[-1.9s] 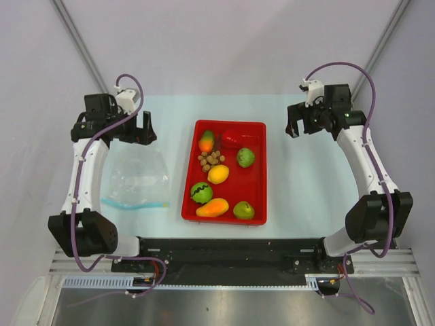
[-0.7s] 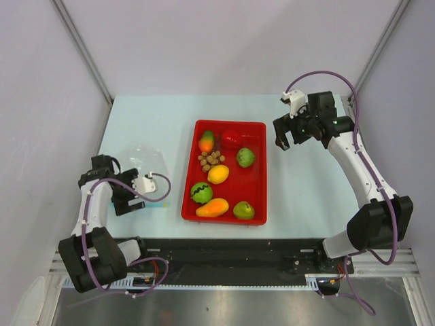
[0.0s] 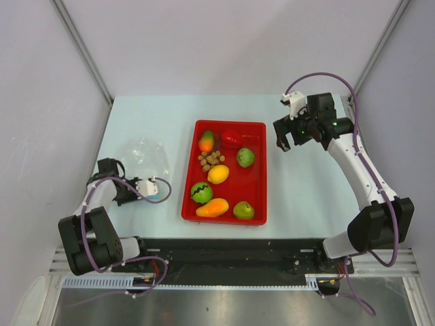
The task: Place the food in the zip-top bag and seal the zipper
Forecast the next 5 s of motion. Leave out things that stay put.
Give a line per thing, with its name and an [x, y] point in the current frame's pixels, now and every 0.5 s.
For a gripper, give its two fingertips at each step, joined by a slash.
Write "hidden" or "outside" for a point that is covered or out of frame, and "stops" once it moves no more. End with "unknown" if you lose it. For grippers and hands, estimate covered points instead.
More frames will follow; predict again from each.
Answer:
clear zip-top bag: [141, 170] [145, 154] [148, 138] [151, 139] [154, 147] [157, 158] [159, 159] [159, 163] [162, 167] [166, 168] [167, 168]
robot's left gripper: [130, 194]/[131, 199] [132, 165]/[132, 165] [141, 141]/[141, 141] [153, 143]/[153, 143] [154, 150]/[154, 150] [134, 154]/[134, 154] [136, 153]/[144, 152] [134, 154]/[134, 154] [146, 159]/[146, 159] [156, 157]/[156, 157] [159, 156]/[159, 156]
robot's right gripper: [278, 144]/[298, 132] [272, 142]/[291, 132] [221, 138]/[237, 127] [168, 151]/[181, 138] [155, 145]/[163, 138] [180, 147]/[180, 147] [168, 155]/[168, 155] [185, 149]/[185, 149] [180, 155]/[191, 148] [218, 133]/[234, 120] [225, 145]/[237, 131]

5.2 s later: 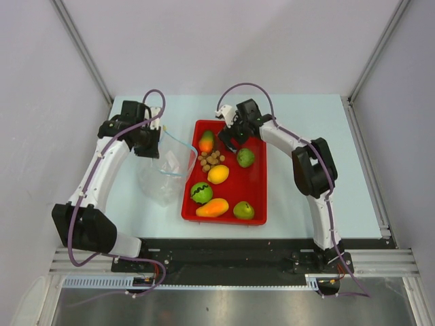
clear zip-top bag: [167, 168] [167, 169] [167, 169] [166, 171] [164, 173] [163, 175] [160, 177] [161, 177] [163, 175] [166, 175] [168, 175]
red bell pepper: [231, 139] [228, 125] [224, 108] [199, 132] [179, 163] [169, 178] [168, 181] [166, 183] [162, 187] [159, 187] [156, 190]
small striped watermelon: [201, 193] [201, 193] [201, 193] [201, 193] [201, 193] [201, 193] [202, 192] [200, 162] [178, 165] [175, 176] [173, 183]
robot's left gripper: [158, 156]/[158, 156] [158, 157]/[158, 157] [160, 157]/[160, 157] [164, 157]/[164, 157] [161, 157]/[161, 157] [161, 157]/[161, 157] [159, 159]/[159, 159] [160, 159]/[160, 159] [165, 158]/[165, 158] stops
robot's right gripper: [226, 149]/[237, 134] [228, 149]/[234, 140] [221, 118]/[230, 111] [177, 164]/[184, 156] [179, 163]/[190, 150] [202, 187]/[208, 168] [198, 202]/[203, 183] [205, 172]/[212, 158] [177, 173]/[182, 158] [192, 169]/[199, 148] [221, 197]/[221, 178]

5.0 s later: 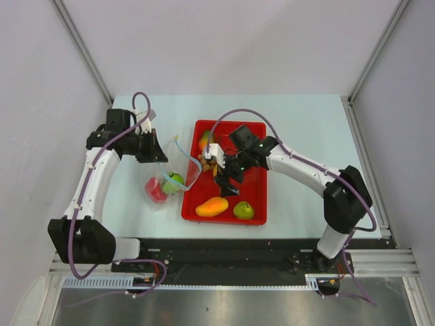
clear zip-top bag: [168, 175] [168, 175] [168, 175] [168, 175] [168, 175] [168, 175] [169, 175] [169, 175] [165, 175] [162, 166] [166, 161]
red bell pepper: [156, 190] [156, 190] [156, 190] [156, 190] [155, 190] [155, 190] [154, 190] [153, 191] [154, 191] [176, 183] [176, 182]
yellow-orange papaya: [212, 207] [212, 207] [216, 197] [201, 166] [192, 169] [184, 171] [180, 173] [179, 175] [173, 177] [170, 166] [166, 159]
robot's left gripper: [167, 160]/[167, 160] [167, 160]/[167, 160] [166, 160]/[166, 160] [167, 159]/[167, 159] [166, 160]/[166, 160] [168, 162]/[168, 162] [168, 162]/[168, 162] [162, 166]/[169, 166] [149, 172]/[158, 173] [137, 169]/[149, 171] [147, 171]/[147, 171]
robot's right gripper: [220, 196]/[222, 177] [218, 215]/[212, 196] [225, 198]/[224, 187] [205, 174]/[209, 163] [179, 171]/[187, 165] [179, 171]/[189, 161] [196, 170]/[206, 160] [196, 172]/[196, 172] [187, 171]/[187, 171] [178, 157]/[178, 157] [181, 149]/[181, 149]

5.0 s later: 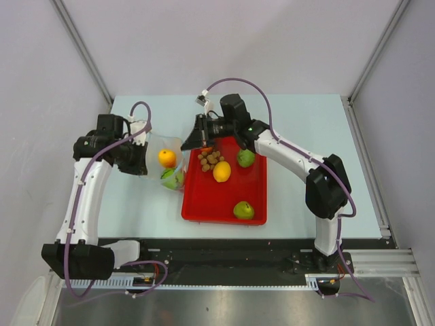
red bell pepper: [178, 182] [155, 183] [158, 187] stops
small striped watermelon: [173, 179] [156, 179] [159, 181] [161, 183] stops
yellow-orange papaya: [167, 159] [158, 160] [165, 164] [168, 166] [169, 166] stops
green and orange mango: [207, 141] [207, 141] [207, 141] [207, 141] [207, 141] [207, 141] [206, 141] [211, 124] [186, 138] [174, 159] [179, 172]
robot's left gripper: [146, 172]/[146, 172] [146, 156]/[146, 156] [155, 158]/[155, 158] [158, 160]/[158, 160] [158, 161]/[158, 161] [158, 161]/[158, 161] [158, 160]/[158, 160] [159, 160]/[159, 160] [161, 160]/[161, 160] stops
robot's right gripper: [181, 149]/[181, 149] [180, 152]/[180, 152] [192, 153]/[198, 155] [214, 133]/[226, 131] [202, 138]/[215, 137] [201, 145]/[215, 144] [202, 141]/[211, 141] [208, 128]/[218, 129] [187, 134]/[194, 128] [171, 163]/[180, 152] [192, 147]/[205, 135]

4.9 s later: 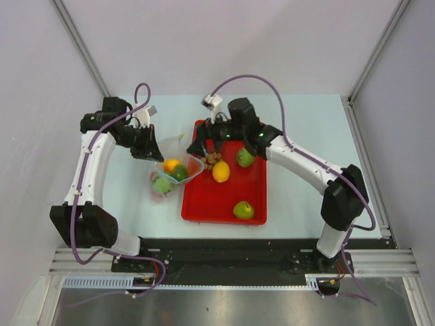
bumpy green custard apple: [245, 158] [245, 158] [245, 158] [226, 136] [186, 154] [175, 157] [165, 162] stops
robot's left gripper: [163, 160]/[163, 160] [163, 160]/[163, 160] [163, 160]/[163, 160] [163, 160]/[163, 160] [164, 159]/[164, 159] [164, 159]/[164, 159] [165, 159]/[165, 159] [165, 160]/[165, 160] [164, 161]/[164, 161] [164, 161]/[164, 161] [154, 165]/[160, 165]
robot's right gripper: [188, 150]/[201, 137] [231, 149]/[246, 137] [239, 165]/[250, 154] [228, 152]/[238, 143] [176, 160]/[180, 144] [172, 170]/[178, 155] [179, 162]/[189, 142] [200, 155]/[213, 144] [196, 164]/[206, 156] [190, 177]/[197, 167] [197, 169]/[197, 169]

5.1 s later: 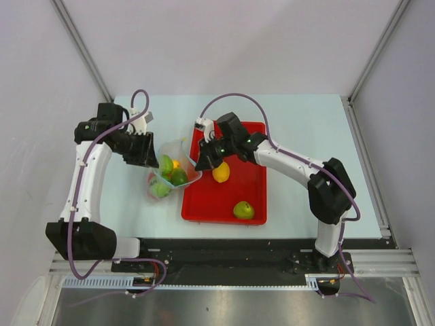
clear zip-top bag: [171, 170] [166, 160] [162, 164] [167, 162] [170, 162] [173, 162] [173, 162] [173, 162] [174, 162] [176, 163] [177, 164]
red bell pepper: [157, 186] [168, 187] [176, 186] stops
small striped watermelon: [160, 187] [165, 184] [162, 187] [170, 186] [172, 186] stops
yellow-orange papaya: [174, 166] [177, 159] [179, 161] [175, 154] [176, 154] [175, 153] [175, 153] [175, 153] hidden hidden hidden
green and orange mango: [179, 177] [175, 169] [168, 170] [176, 166] [179, 165] [180, 164] [180, 164] [180, 164] [180, 164] [182, 165] [184, 166]
smooth green pear: [244, 211] [244, 211] [244, 211] [244, 211] [244, 211] [244, 211] [244, 211] [241, 206] [198, 167] [175, 149] [174, 154]
robot's left gripper: [150, 165]/[158, 166] [146, 157]/[146, 157] [141, 164]/[141, 164] [147, 163]/[147, 163] [154, 164]/[154, 164] [160, 164]/[160, 164] [160, 164]/[160, 164] [160, 163]/[160, 163] [161, 163]/[161, 163] [164, 160]/[164, 160] [166, 160]/[166, 160]
robot's right gripper: [196, 169]/[196, 169] [181, 156]/[181, 156] [164, 150]/[164, 150] [181, 149]/[181, 149] [194, 154]/[204, 148] [234, 194]/[241, 178] [248, 214]/[250, 200] [247, 203]/[247, 200] [213, 157]/[215, 152] [183, 157]/[184, 153] [173, 166]/[183, 146]

